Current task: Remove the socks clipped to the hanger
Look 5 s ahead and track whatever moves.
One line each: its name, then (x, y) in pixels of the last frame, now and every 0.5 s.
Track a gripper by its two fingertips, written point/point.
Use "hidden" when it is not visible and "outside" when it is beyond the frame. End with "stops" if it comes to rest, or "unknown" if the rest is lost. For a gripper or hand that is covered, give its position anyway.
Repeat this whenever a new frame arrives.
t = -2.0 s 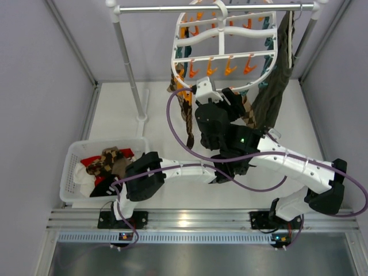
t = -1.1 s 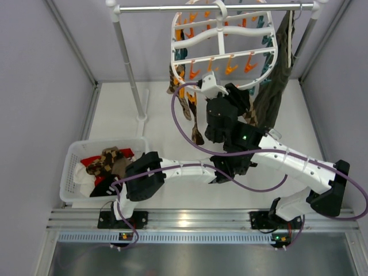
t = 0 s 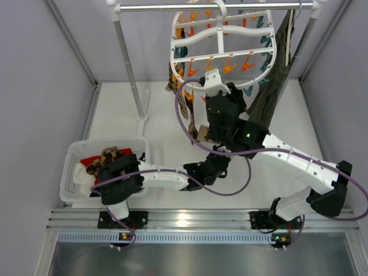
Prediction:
tan argyle sock: (207, 135) (185, 152) (156, 153) (118, 155) (124, 158) (126, 159) (123, 159) (123, 159) (118, 158) stops
dark brown argyle sock: (192, 118) (190, 118) (187, 117) (183, 112) (181, 110) (177, 109) (172, 111) (175, 107) (174, 109) (181, 111) (189, 113)
tan argyle sock: (177, 90) (176, 95) (177, 91) (179, 89) (180, 86) (181, 86) (179, 83) (182, 83) (180, 84) (180, 85) (179, 90)
teal Christmas sock: (182, 52) (185, 58) (189, 56) (192, 58) (196, 56) (199, 56) (204, 55) (203, 53) (200, 55) (200, 56) (195, 57)
robot's left gripper: (223, 148)/(223, 148) (196, 153)/(196, 153) (155, 148)/(155, 148) (114, 140)/(114, 140) (122, 160)/(122, 160) (114, 164)/(124, 151) (98, 148)/(111, 133) (152, 120)/(168, 121) (167, 118)/(183, 122) (182, 119)/(182, 119) (201, 125)/(201, 125)
robot's right gripper: (232, 92)/(241, 90) (221, 108)/(249, 99) (220, 133)/(243, 119) (222, 135)/(245, 121) (225, 136)/(249, 123) (224, 136)/(247, 123) (225, 135)/(248, 122) (222, 137)/(243, 122) (213, 142)/(232, 126) (201, 136)/(217, 118) (186, 100)/(207, 89)

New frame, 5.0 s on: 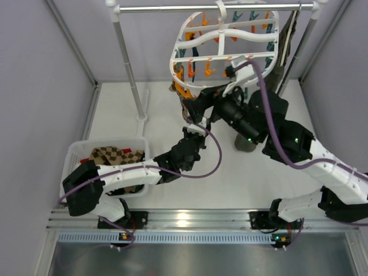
white clip hanger: (224, 47) (225, 46) (225, 44) (226, 45) (227, 45) (227, 45) (227, 44) (227, 44) (226, 47) (228, 49) (242, 53)
dark brown argyle sock: (190, 113) hidden hidden hidden hidden hidden hidden hidden (178, 141) (135, 133) (110, 151)
tan argyle sock: (179, 91) (175, 91) (178, 91) (179, 91) (178, 91) (178, 91) (178, 96) (180, 91) (179, 96) (180, 103) (197, 110)
teal Christmas sock: (194, 57) (180, 56) (185, 56) (183, 56) (181, 56) (183, 56) (181, 56) (183, 56) (179, 60) (174, 67) (184, 74)
olive green trousers: (271, 79) (271, 79) (271, 79) (271, 79) (271, 79) (271, 79) (271, 79) (271, 79) (271, 80) (275, 83) (290, 97)
robot's left gripper: (202, 125)/(202, 125) (205, 129)/(205, 129) (208, 127)/(208, 127) (209, 129)/(209, 129) (211, 130)/(211, 130) (213, 131)/(213, 131) (215, 132)/(215, 132) (213, 134)/(214, 134) (178, 138)/(178, 138) (131, 128)/(131, 128) (110, 145)/(110, 145)
robot's right gripper: (183, 100)/(205, 89) (179, 105)/(202, 95) (193, 99)/(214, 92) (185, 109)/(205, 100) (186, 104)/(205, 96) (191, 104)/(210, 97) (193, 97)/(206, 93) (198, 94)/(203, 92) (191, 100)/(210, 94) (198, 123)/(222, 112) (209, 129)/(231, 118)

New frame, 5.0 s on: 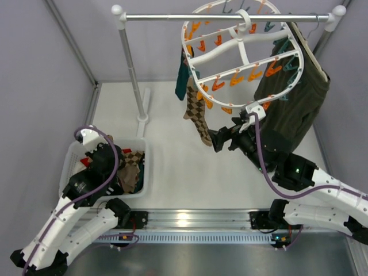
dark brown argyle sock: (109, 151) (122, 163) stops
tan argyle sock: (197, 111) (186, 92) (198, 102) (186, 104) (199, 101) (192, 107) (193, 99) (192, 102) (196, 101) (198, 106) (206, 116)
teal Christmas sock: (183, 75) (193, 64) (190, 71) (191, 69) (190, 63) (192, 68) (191, 67) (191, 67) (193, 67) (193, 68) (194, 73)
robot's left gripper: (110, 145)/(110, 145) (122, 157)/(122, 157) (115, 169)/(130, 154) (112, 164)/(128, 150) (111, 158)/(129, 146) (143, 135)/(163, 133) (178, 117)/(194, 125) (184, 110)/(199, 121) (182, 102)/(193, 115) (199, 106)/(199, 106) (210, 121)/(210, 121)
robot's right gripper: (209, 129)/(231, 118) (203, 123)/(226, 110) (198, 126)/(217, 106) (206, 121)/(228, 105) (213, 132)/(233, 116) (214, 144)/(231, 124) (220, 168)/(230, 143) (220, 175)/(225, 148) (221, 193)/(222, 166) (213, 191)/(214, 165) (217, 146)/(230, 129)

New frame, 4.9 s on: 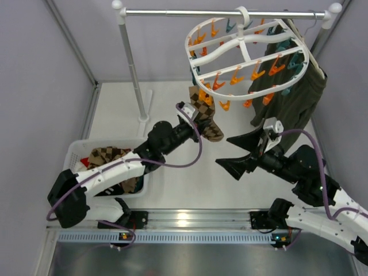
white clip hanger: (246, 56) (251, 59) (253, 59) (247, 55) (218, 55) (181, 59) (186, 56) (195, 53) stops
tan argyle sock: (205, 114) (211, 123) (208, 123) (201, 116) (167, 106) (139, 105) (166, 116) (192, 119) (211, 114) hidden hidden
teal Christmas sock: (194, 70) (190, 83) (190, 91) (189, 83) (174, 69) (149, 68) (142, 74) (148, 85) (152, 112) (159, 118) (159, 120)
olive green trousers: (289, 92) (295, 92) (297, 92) (294, 92) (292, 91) (289, 88) stops
robot's left gripper: (209, 119)/(209, 119) (211, 134)/(211, 134) (200, 133)/(200, 133) (202, 128)/(202, 128) (158, 108)/(158, 108) (138, 106)/(138, 106) (173, 117)/(173, 117) (201, 124)/(201, 124) (218, 121)/(218, 121) (228, 118)/(228, 118) (230, 116)/(230, 117)
robot's right gripper: (216, 158)/(227, 138) (222, 123)/(240, 112) (213, 119)/(230, 111) (192, 122)/(213, 113) (191, 116)/(213, 106) (197, 114)/(219, 104) (194, 117)/(216, 106) (200, 118)/(222, 105) (210, 112)/(233, 100) (199, 107)/(223, 96) (209, 95)/(231, 87)

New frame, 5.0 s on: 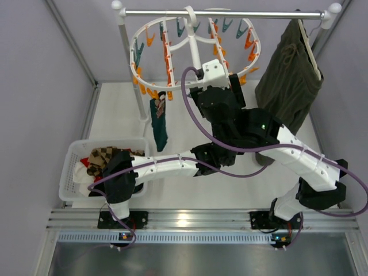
tan argyle sock: hidden (229, 109) (228, 108) (213, 118) (180, 129) (143, 143) (127, 158) (124, 163) stops
teal Christmas sock: (159, 121) (164, 112) (153, 122) (157, 120) (158, 115) (160, 111) (152, 113) (148, 112) (148, 106) (149, 101) (147, 101)
robot's left gripper: (230, 117)/(230, 117) (230, 117)/(230, 117) (230, 118)/(231, 118) (223, 128)/(223, 128) (178, 137)/(178, 137) (133, 141)/(133, 141) (105, 147)/(105, 146) (115, 165)/(116, 164) (105, 151)/(119, 136) (131, 126)/(148, 122) (140, 113)/(157, 113)
robot's right gripper: (209, 96)/(232, 88) (207, 91)/(223, 85) (213, 84)/(221, 82) (212, 84)/(218, 82) (197, 94)/(224, 84) (207, 114)/(232, 99) (210, 123)/(233, 107) (211, 133)/(232, 117) (215, 133)/(236, 116) (219, 134)/(239, 116) (216, 143)/(233, 122)

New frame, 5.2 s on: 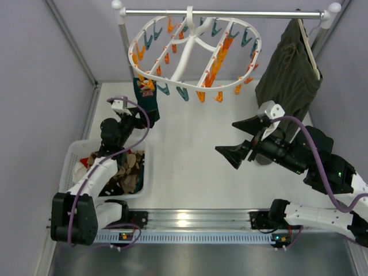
teal Christmas sock: (147, 101) (151, 104) (176, 117) (205, 123) (212, 125) (213, 127) (216, 130) (215, 131) (198, 139) (170, 156) hidden
robot's left gripper: (139, 108)/(156, 109) (155, 106)/(155, 106) (188, 128)/(188, 128) (211, 137)/(211, 137) (212, 138)/(212, 138) (220, 138)/(220, 138) (221, 139)/(221, 139) (223, 141)/(223, 141) (206, 150)/(206, 150) (158, 145)/(158, 145) (113, 142)/(113, 142)
robot's right gripper: (216, 146)/(232, 124) (210, 152)/(225, 129) (209, 137)/(224, 117) (200, 114)/(220, 98) (211, 104)/(235, 94) (202, 108)/(221, 99) (197, 110)/(216, 100) (202, 103)/(209, 100) (195, 106)/(213, 97) (203, 143)/(220, 123) (217, 147)/(234, 128)

